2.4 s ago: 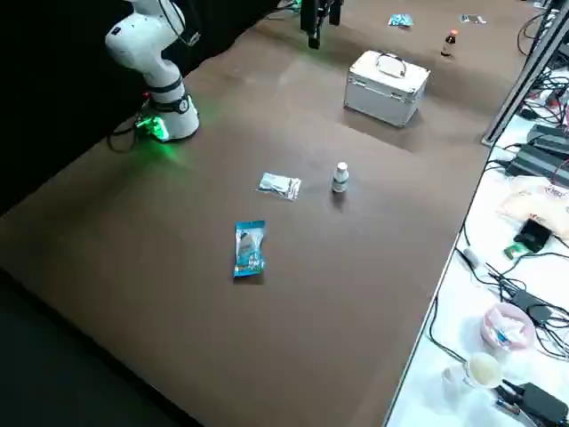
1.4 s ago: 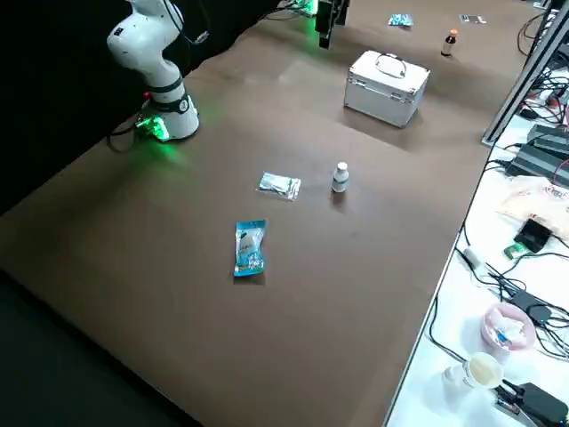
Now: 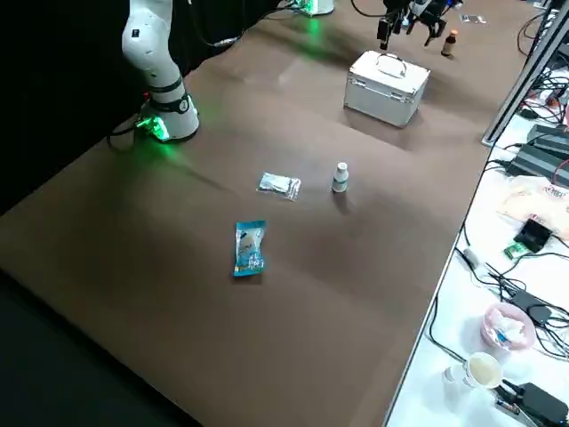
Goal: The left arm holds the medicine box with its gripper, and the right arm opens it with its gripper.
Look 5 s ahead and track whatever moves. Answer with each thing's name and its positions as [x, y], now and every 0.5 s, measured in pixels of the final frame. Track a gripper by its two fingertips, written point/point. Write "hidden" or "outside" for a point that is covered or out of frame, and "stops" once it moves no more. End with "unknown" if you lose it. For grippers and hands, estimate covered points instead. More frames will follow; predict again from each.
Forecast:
left gripper: [383, 49]/[397, 33] [384, 53]/[396, 40] [386, 57]/[395, 46] [387, 61]/[393, 52] [388, 61]/[391, 56] [388, 61]/[390, 58] [388, 62]/[389, 59] [387, 62]/[389, 59] [387, 63]/[389, 59] [386, 62]/[388, 59] [383, 63]/[385, 60]
right gripper: [408, 34]/[426, 45] [404, 42]/[423, 54] [400, 51]/[420, 62] [397, 58]/[416, 68] [397, 60]/[414, 68] stops

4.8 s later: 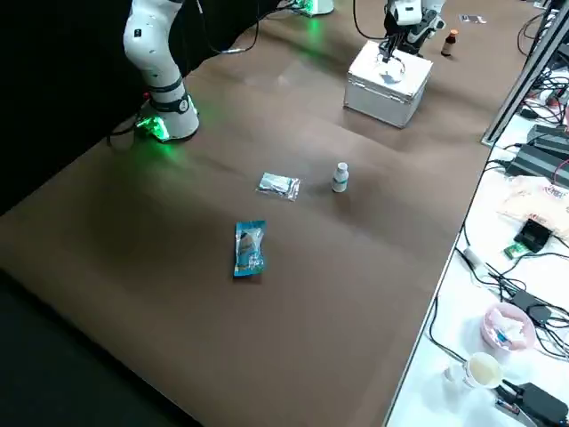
left gripper: [385, 61]/[387, 59] [379, 65]/[381, 62] [374, 69]/[376, 65] [371, 80]/[376, 70] [369, 96]/[379, 77] [367, 108]/[380, 84] [366, 116]/[381, 91] [362, 110]/[378, 84] [349, 77]/[367, 51] [337, 51]/[357, 26] [330, 56]/[351, 32]
right gripper: [399, 62]/[411, 68] [399, 62]/[411, 68] [399, 62]/[411, 68] [399, 62]/[411, 68] [399, 62]/[411, 68] [399, 62]/[411, 68] [398, 60]/[413, 67] [403, 49]/[422, 59] [418, 24]/[438, 34] [430, 4]/[452, 15] outside

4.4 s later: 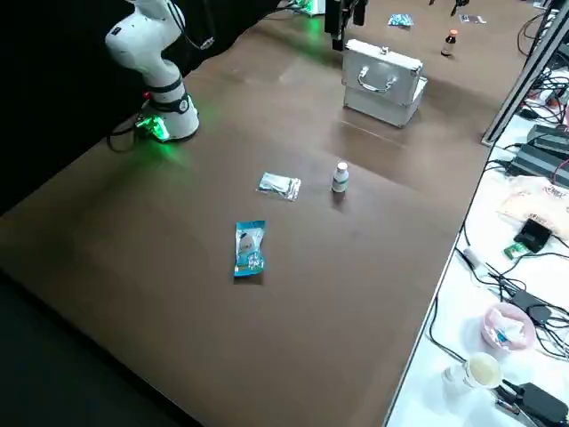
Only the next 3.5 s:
left gripper: [338, 50]/[358, 25] [332, 55]/[352, 31] [325, 59]/[346, 36] [320, 63]/[341, 41] stops

